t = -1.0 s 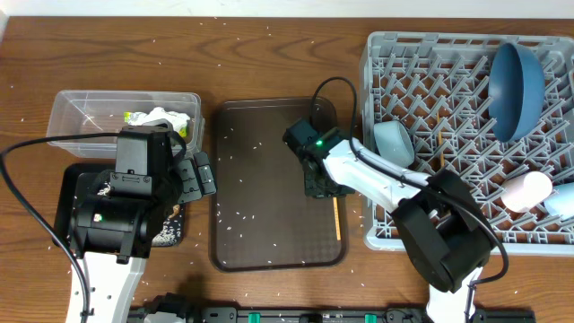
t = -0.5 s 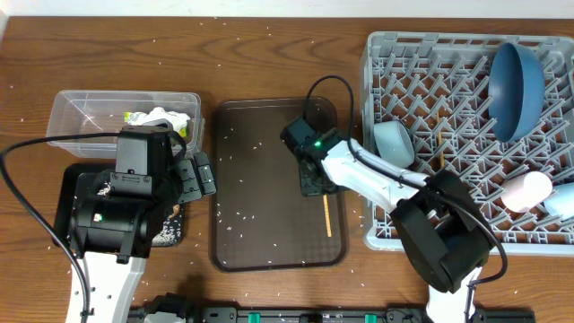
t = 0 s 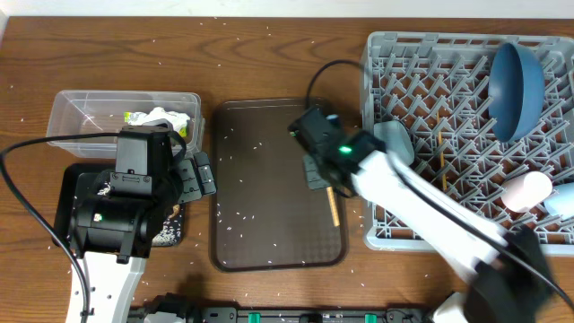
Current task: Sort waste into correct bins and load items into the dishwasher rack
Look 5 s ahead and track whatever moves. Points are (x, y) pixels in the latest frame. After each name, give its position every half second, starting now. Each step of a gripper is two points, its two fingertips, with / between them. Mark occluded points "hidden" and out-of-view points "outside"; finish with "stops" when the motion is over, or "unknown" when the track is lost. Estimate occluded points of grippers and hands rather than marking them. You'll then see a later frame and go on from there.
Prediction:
wooden chopstick: (327, 175) (375, 168) (423, 160) (450, 156) (447, 157) stops
robot's right gripper: (327, 167)/(327, 167) (461, 130)/(461, 130) (471, 133)/(471, 133) (455, 132)/(477, 133) (382, 155)/(426, 141) (374, 194)/(416, 180) (382, 180)/(428, 152) (425, 196)/(488, 167) (444, 202)/(513, 181) (447, 200)/(515, 183) (441, 186)/(503, 180)

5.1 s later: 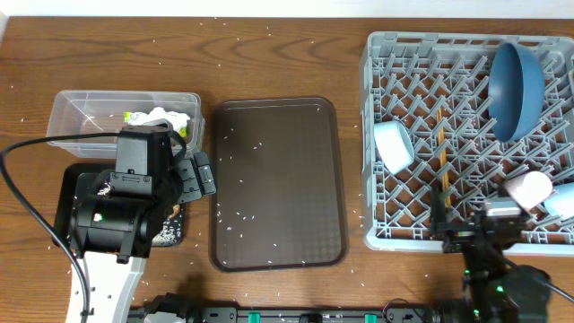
robot's left gripper: (160, 175)/(209, 165) (160, 175)/(209, 165) (160, 175)/(209, 165) (160, 175)/(209, 165) (160, 175)/(209, 165) (141, 174)/(194, 166) (145, 187)/(199, 191) (169, 183)/(217, 190) stops
robot's right gripper: (434, 189)/(492, 184) (416, 192)/(467, 186) (412, 190)/(462, 183) stops

